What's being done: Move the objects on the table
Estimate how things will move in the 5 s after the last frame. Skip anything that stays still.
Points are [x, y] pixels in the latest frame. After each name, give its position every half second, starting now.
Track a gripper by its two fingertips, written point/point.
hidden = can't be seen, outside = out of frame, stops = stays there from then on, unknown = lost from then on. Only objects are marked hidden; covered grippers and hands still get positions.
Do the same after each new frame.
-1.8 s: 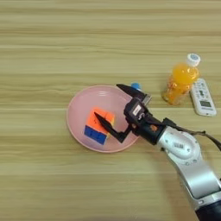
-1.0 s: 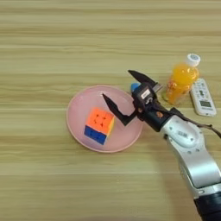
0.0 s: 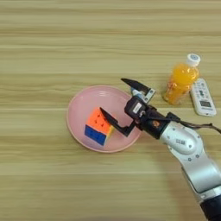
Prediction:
Rubik's cube: [99, 126] [100, 125] [101, 126] [101, 126] [101, 126] [101, 126] [101, 125] [102, 122] [117, 105] [135, 85] [163, 96]
black robot gripper: [100, 107]/[121, 79] [100, 107]/[120, 78] [104, 97]/[128, 73] [96, 113]/[118, 85] [93, 128]/[113, 98] [92, 136]/[111, 106] [95, 134]/[110, 109] [97, 130]/[110, 109] [112, 113]/[126, 94] [129, 93]/[147, 76] [159, 105]/[177, 88]

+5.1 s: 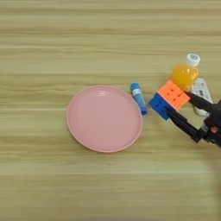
Rubik's cube: [169, 100] [174, 116] [174, 119] stops
pink plate: [105, 119] [105, 119] [105, 119] [105, 119] [105, 119] [105, 119] [105, 119] [105, 119] [109, 122] [113, 124] [114, 128]
blue glue stick: [139, 99] [139, 99] [139, 99] [139, 99] [139, 99] [139, 99] [139, 99] [140, 99] [145, 98] [150, 98] [154, 98]
black robot gripper: [165, 109]/[184, 92] [170, 125]/[186, 107] [169, 127]/[187, 106] [158, 124]/[180, 99] [132, 140]/[149, 107] [118, 170]/[130, 131] [107, 156]/[123, 121] [100, 162]/[115, 127] [99, 176]/[110, 137] [98, 189]/[106, 147] [100, 204]/[104, 158]

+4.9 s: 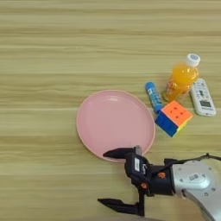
pink plate: [116, 126] [109, 137] stops
orange juice bottle: [181, 81] [181, 81] [181, 81] [181, 81] [181, 81] [181, 81] [181, 81] [181, 81] [181, 80] [182, 80] [180, 64]
black robot gripper: [98, 200]/[103, 155] [108, 219]/[106, 170] [111, 213]/[107, 161] [110, 209]/[107, 158] [110, 178]/[114, 134] [127, 100]/[147, 74] [167, 39]/[202, 30] [167, 55]/[204, 51] [167, 67]/[200, 63] [169, 69]/[198, 65] [166, 53]/[201, 51]

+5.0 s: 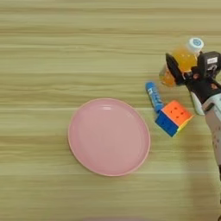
orange juice bottle: [180, 64] [163, 54] [131, 100] [120, 130] [117, 137] [117, 140] stops
black robot gripper: [166, 53]/[201, 51] [146, 45]/[181, 39] [116, 98]/[131, 78] [103, 132]/[113, 106] [100, 140]/[110, 114] [99, 146]/[110, 116] [99, 148]/[113, 111] [111, 113]/[126, 82] [136, 81]/[156, 60] [157, 85]/[183, 67] [156, 116]/[176, 97]

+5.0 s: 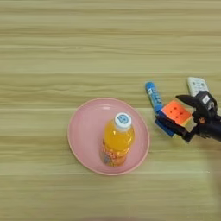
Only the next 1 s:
Rubik's cube: [174, 118] [173, 118] [171, 110]
blue glue stick: [154, 98] [154, 98] [148, 97]
black robot gripper: [156, 116]/[176, 97] [158, 124]/[176, 107] [155, 115]/[174, 101]

